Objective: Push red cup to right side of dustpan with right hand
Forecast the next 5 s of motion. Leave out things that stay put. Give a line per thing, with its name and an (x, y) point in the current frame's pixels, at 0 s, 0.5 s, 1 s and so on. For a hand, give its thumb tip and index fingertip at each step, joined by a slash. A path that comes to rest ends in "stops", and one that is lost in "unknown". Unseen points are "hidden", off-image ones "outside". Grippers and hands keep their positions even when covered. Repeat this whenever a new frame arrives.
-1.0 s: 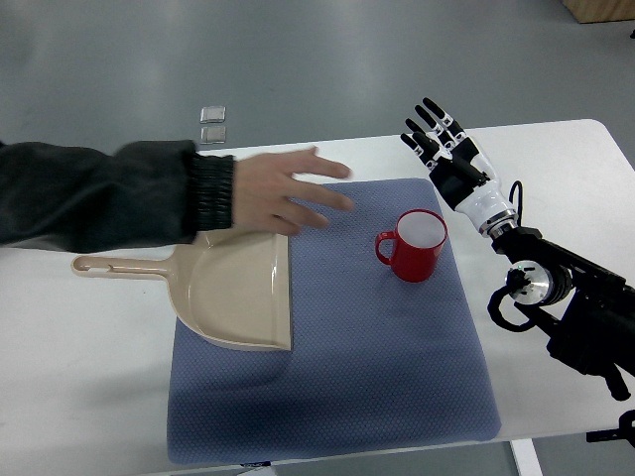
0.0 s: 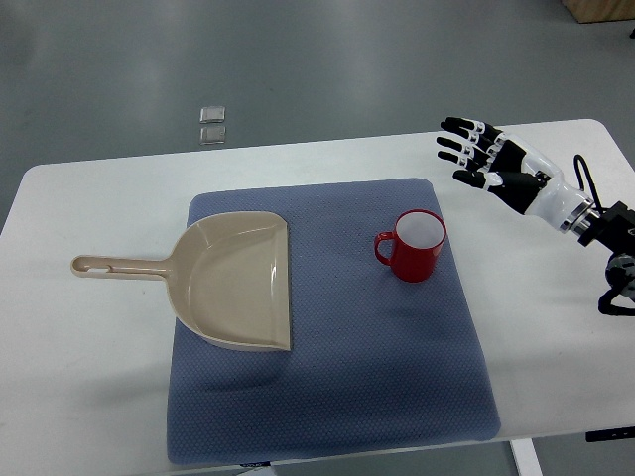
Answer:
red cup: (415, 246) (415, 246) (415, 246) (415, 246) (412, 248) (399, 252) (377, 257) (353, 261) (333, 267) (319, 272) (321, 275)
right robot hand: (454, 176)/(443, 124) (448, 206)/(436, 154) (441, 237)/(430, 185) (431, 257)/(422, 204) (413, 261)/(405, 209) (388, 265)/(382, 213) (364, 268)/(359, 214) (337, 270)/(333, 214) (319, 276)/(315, 219) (306, 278)/(301, 220) (316, 264)/(311, 207)

